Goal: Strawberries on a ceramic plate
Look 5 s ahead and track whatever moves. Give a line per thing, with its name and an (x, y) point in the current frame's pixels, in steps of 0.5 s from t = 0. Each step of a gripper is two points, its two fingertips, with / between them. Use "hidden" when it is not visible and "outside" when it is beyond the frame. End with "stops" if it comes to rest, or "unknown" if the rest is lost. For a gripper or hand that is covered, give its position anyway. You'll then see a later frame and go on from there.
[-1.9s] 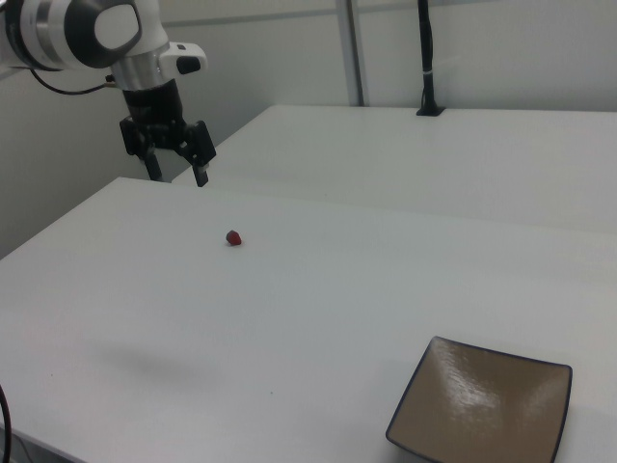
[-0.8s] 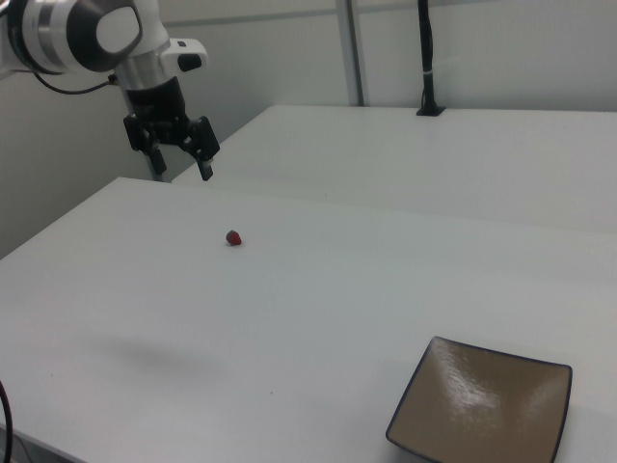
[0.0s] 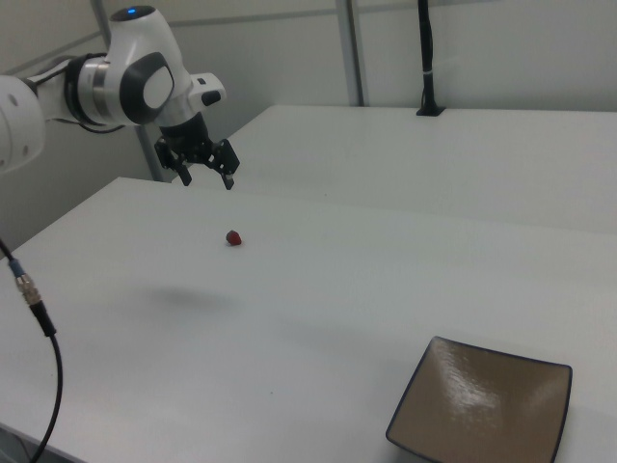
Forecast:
red strawberry: (233, 238) (233, 238) (233, 238) (233, 238) (233, 238) (233, 238) (233, 238) (231, 227) (228, 214) (225, 202) (219, 171)
gripper: (229, 187)/(191, 183) (241, 193)/(205, 189) (241, 212)/(206, 208) (246, 228)/(212, 225) (250, 225)/(217, 222) (253, 231)/(221, 230) (247, 237)/(224, 236) (242, 240)/(228, 240) (242, 236)/(229, 236) (235, 208)/(222, 208) (225, 173)/(211, 171)

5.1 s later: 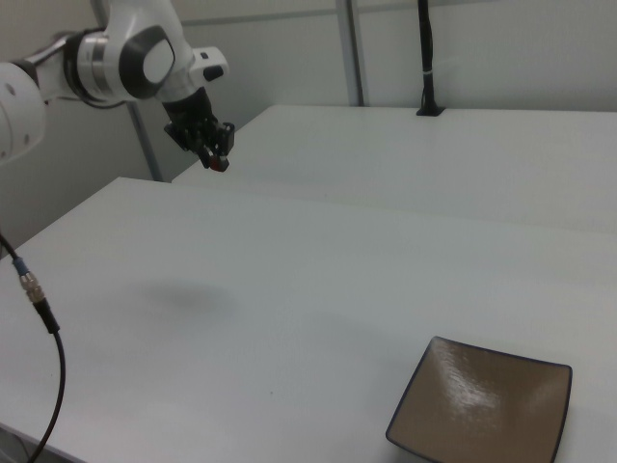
red strawberry: (217, 163) (230, 170) (272, 194) (338, 231) (396, 280) (444, 341) (474, 381) (480, 393) (486, 406) (488, 413) (488, 417)
gripper: (225, 167)/(210, 166) (234, 170)/(217, 169) (276, 190)/(256, 191) (333, 225)/(310, 226) (431, 288)/(407, 291) (475, 349)/(451, 352) (489, 386)/(464, 389) (507, 374)/(448, 382) (459, 291)/(398, 299) (357, 225)/(303, 225) (274, 199)/(228, 193)

